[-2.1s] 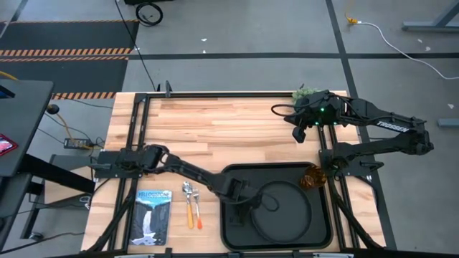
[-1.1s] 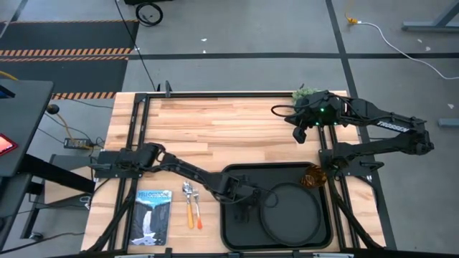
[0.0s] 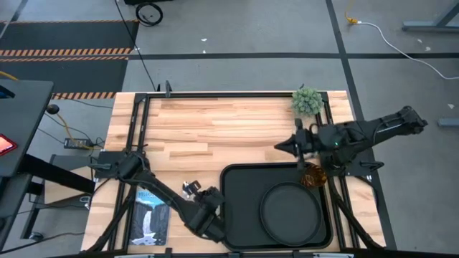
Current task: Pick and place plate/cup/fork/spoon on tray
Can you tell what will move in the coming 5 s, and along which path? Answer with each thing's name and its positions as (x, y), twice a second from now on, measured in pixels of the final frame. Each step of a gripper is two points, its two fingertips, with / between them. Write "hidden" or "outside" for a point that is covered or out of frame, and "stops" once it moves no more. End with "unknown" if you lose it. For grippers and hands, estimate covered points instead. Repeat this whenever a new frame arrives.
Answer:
robot's left gripper: (210, 194)/(212, 197) (200, 189)/(201, 189) (192, 185)/(193, 185) (198, 189)/(205, 191) (201, 201)/(207, 202) (197, 206)/(203, 206) (195, 203)/(201, 204) (196, 204)/(200, 204) (199, 204)/(200, 204) (210, 199)/(211, 200) (234, 200)/(235, 200)
robot's right gripper: (275, 148)/(275, 147) (281, 171)/(281, 171) (281, 162)/(281, 162) (289, 173)/(289, 172) stops

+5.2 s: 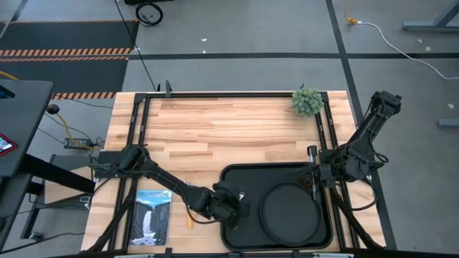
fork with red-orange handle: (238, 213) (249, 217) (253, 217) stops
robot's left gripper: (240, 203)/(240, 203) (251, 212)/(252, 212) (252, 212)/(253, 212) (253, 210)/(255, 210) (251, 216)/(254, 217) (247, 227)/(248, 229) (247, 233)/(247, 235) (250, 236)/(251, 238) (253, 236)/(254, 238) (233, 220)/(233, 220) (201, 213)/(202, 215)

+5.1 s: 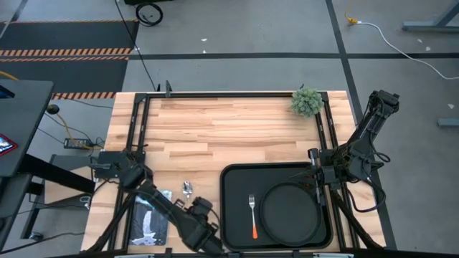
spoon with light orange handle: (189, 205) (189, 205) (189, 205) (189, 205) (190, 205) (192, 204) (208, 201) (230, 201) (234, 208) (237, 215) (237, 215)
robot's left gripper: (195, 212)/(196, 213) (185, 206)/(185, 206) (183, 203)/(189, 203) (185, 202)/(193, 203) (187, 207)/(191, 207) (188, 205)/(191, 205) (209, 201)/(211, 201) (232, 205)/(234, 205) (239, 213)/(241, 213) (237, 215)/(240, 215) (236, 217)/(241, 218)

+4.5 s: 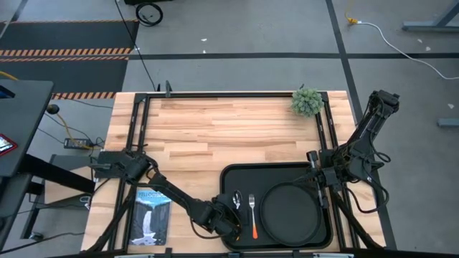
robot's left gripper: (237, 215)/(240, 215) (236, 217)/(241, 218) (258, 204)/(259, 210) (264, 180)/(264, 186) (258, 157)/(260, 163) (261, 155)/(260, 161) (270, 154)/(271, 162) (258, 153)/(260, 160) (237, 156)/(238, 164) (217, 151)/(218, 159) (201, 151)/(201, 158)
robot's right gripper: (294, 184)/(294, 184) (294, 184)/(294, 184) (298, 175)/(298, 175) (290, 164)/(290, 164) (285, 153)/(285, 153) (283, 142)/(283, 142) stops

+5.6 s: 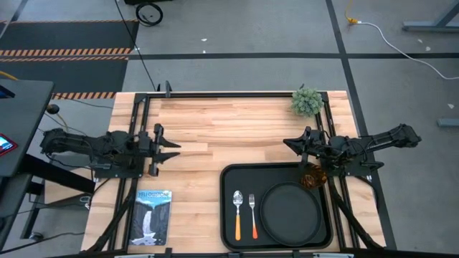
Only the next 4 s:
robot's left gripper: (182, 147)/(181, 153) (176, 157)/(175, 163) stops

